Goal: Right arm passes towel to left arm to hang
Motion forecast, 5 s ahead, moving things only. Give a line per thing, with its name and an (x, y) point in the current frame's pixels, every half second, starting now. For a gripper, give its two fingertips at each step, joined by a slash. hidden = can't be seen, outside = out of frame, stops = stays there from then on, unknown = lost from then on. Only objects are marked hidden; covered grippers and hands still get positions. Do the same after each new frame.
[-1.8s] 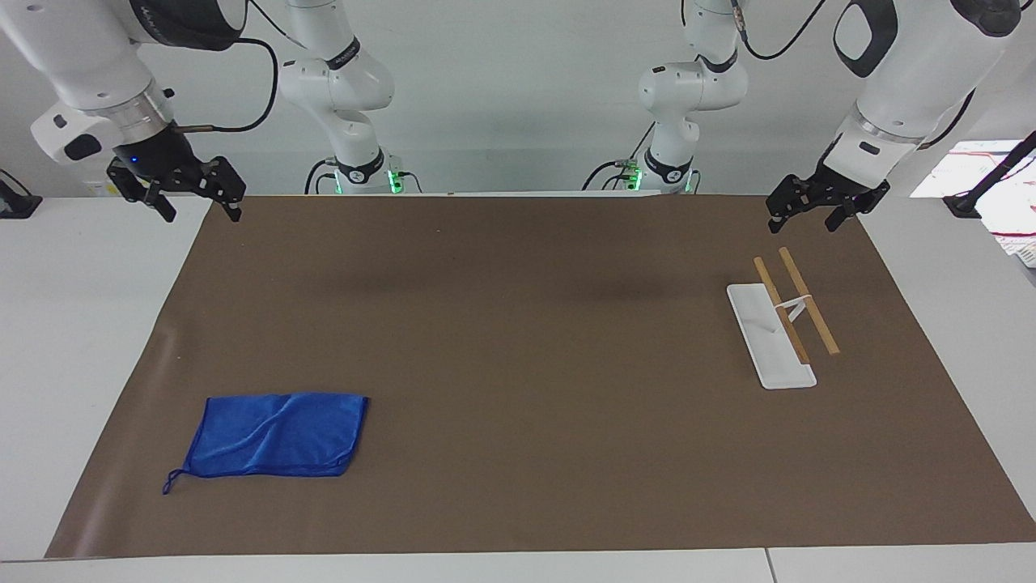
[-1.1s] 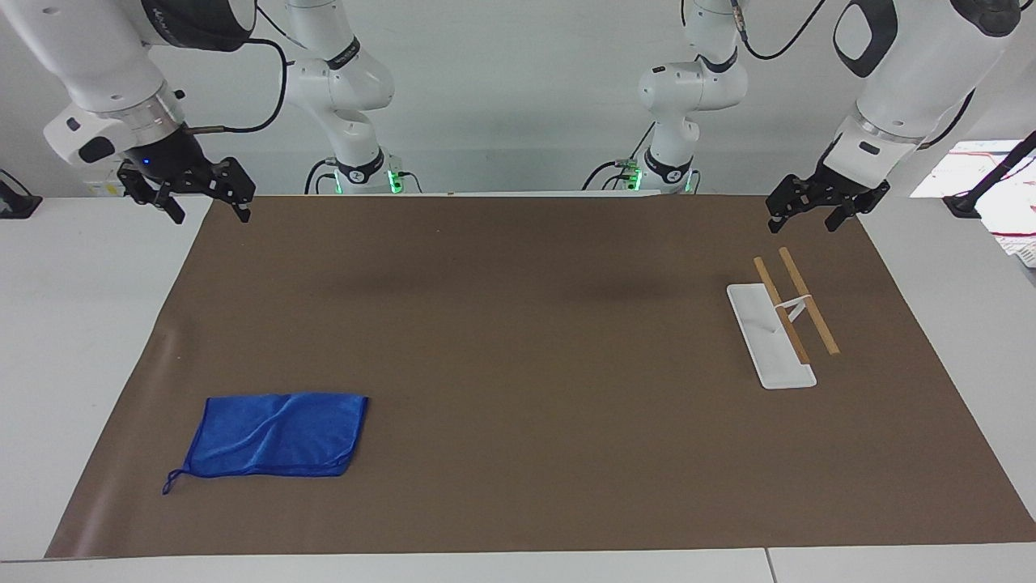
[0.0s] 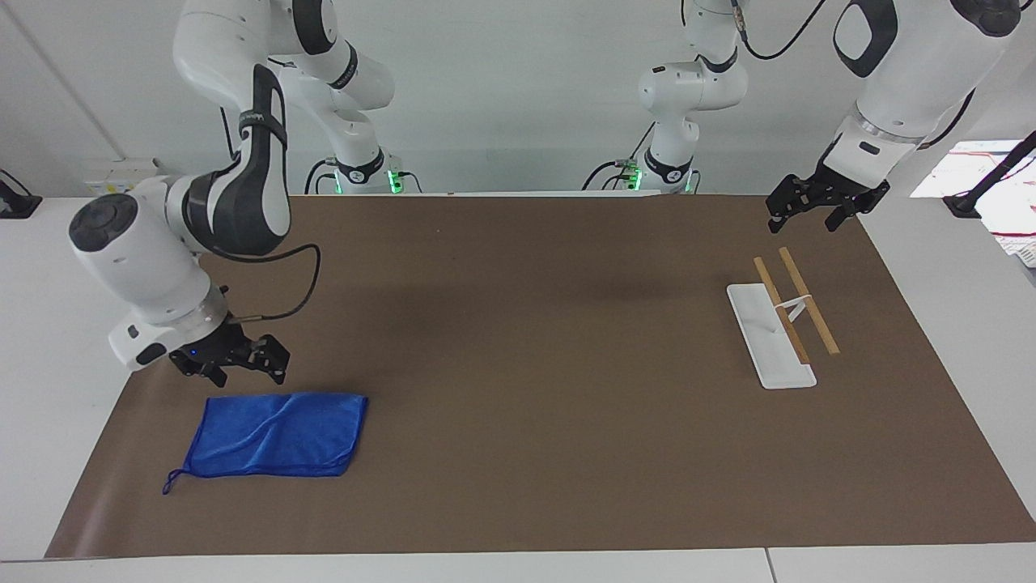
blue towel: (275, 434) (275, 434) (275, 434) (275, 434) (275, 435) (281, 433) (308, 408) (384, 373) (492, 339) (579, 312) (619, 299)
robot's left gripper: (776, 228)/(829, 226) (776, 228)/(829, 226) (776, 228)/(829, 226) (776, 228)/(829, 226) (776, 228)/(829, 226) (776, 228)/(829, 226) (776, 228)/(829, 226) (776, 228)/(829, 226) (775, 228)/(828, 227) (755, 229)/(802, 226) (705, 269)/(728, 252)
robot's right gripper: (223, 387)/(277, 384) (243, 427)/(285, 426) (248, 433)/(285, 432) (259, 434)/(283, 433) (264, 436)/(278, 436) (269, 430)/(271, 430) (280, 401)/(283, 401) (372, 358)/(374, 358) (483, 322)/(486, 322) (569, 297)/(570, 298) (617, 284)/(619, 285)

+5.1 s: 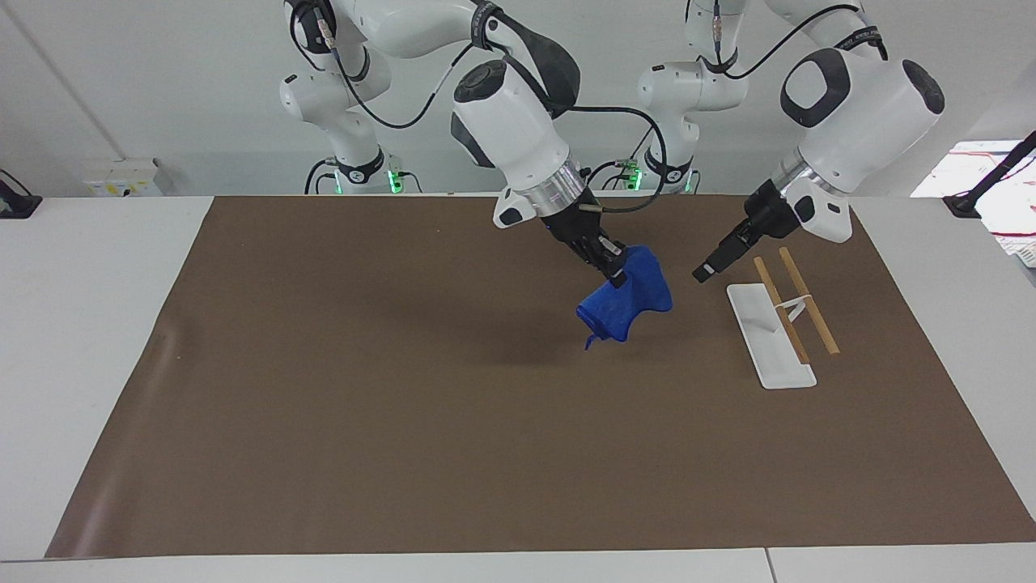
blue towel: (628, 296) (632, 295) (633, 295) (634, 295) (636, 292) (644, 296) (680, 335) (726, 332) (782, 343) (812, 335) (813, 329)
robot's left gripper: (700, 278)/(718, 258) (682, 311)/(689, 285) (667, 320)/(670, 299) (668, 312)/(668, 312) (672, 308)/(672, 307) (683, 305)/(683, 305) (698, 301)/(698, 301) (770, 308)/(771, 307) (838, 320)/(839, 320) (872, 299)/(873, 299) (884, 285)/(885, 285)
robot's right gripper: (618, 284)/(619, 285) (622, 282)/(623, 283) (623, 281)/(625, 282) (623, 281)/(625, 282) (622, 282)/(624, 283) (619, 282)/(626, 285) (562, 291)/(603, 304) (395, 332)/(448, 337) (248, 303)/(305, 308) (199, 243)/(256, 248) (180, 214)/(236, 218)

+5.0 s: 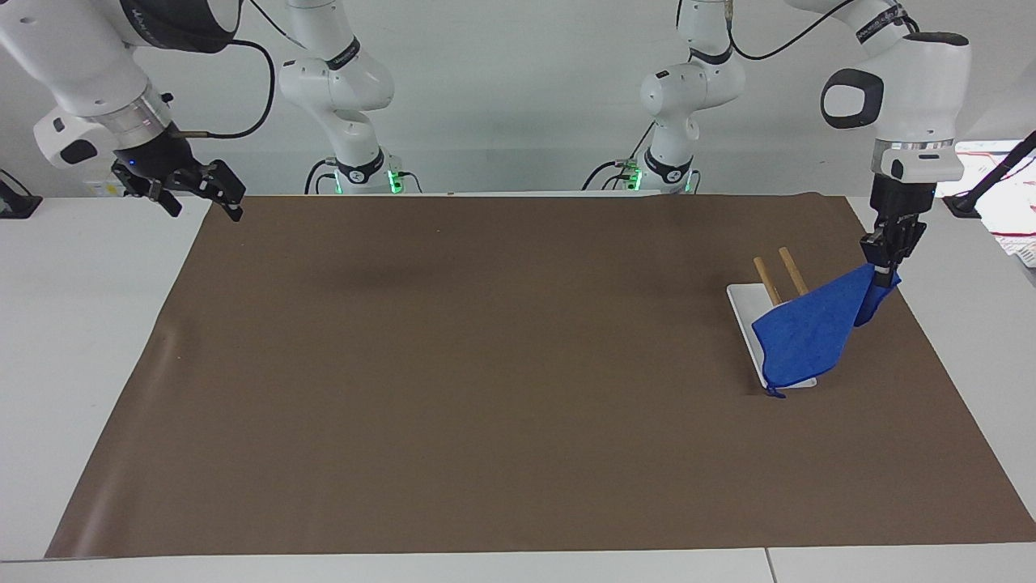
robot's left gripper: (884, 285)/(885, 285) (873, 283)/(874, 282) (870, 277)/(872, 277) (873, 278)/(874, 277) (864, 287)/(865, 287) (859, 294)/(861, 294) (853, 301)/(854, 300) (844, 302)/(864, 298) (846, 295)/(889, 290) (798, 284)/(847, 283) (776, 247)/(830, 245)

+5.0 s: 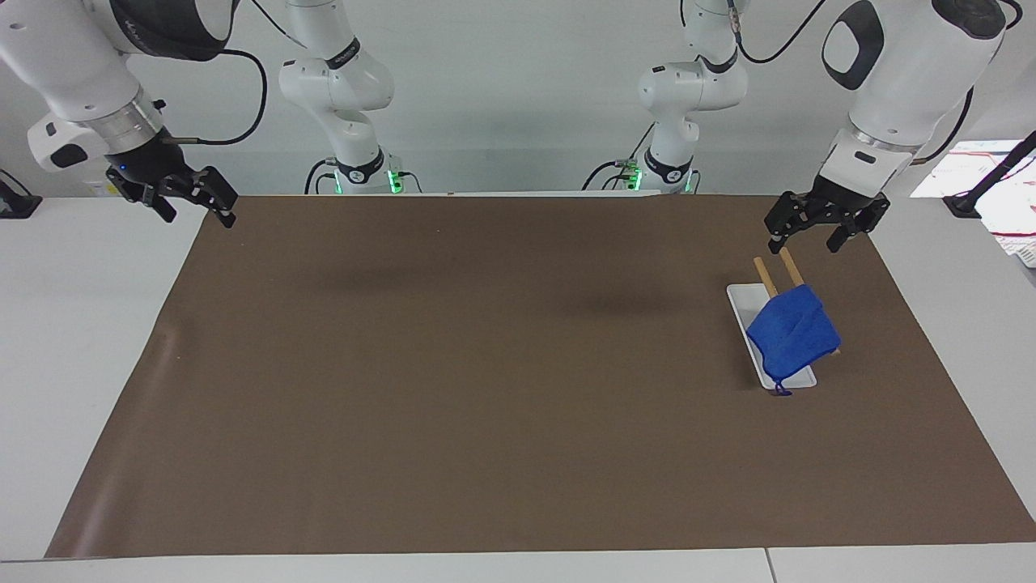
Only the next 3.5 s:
robot's left gripper: (777, 248)/(830, 246) (778, 241)/(831, 239) (777, 239)/(830, 237) (778, 225)/(831, 223) stops

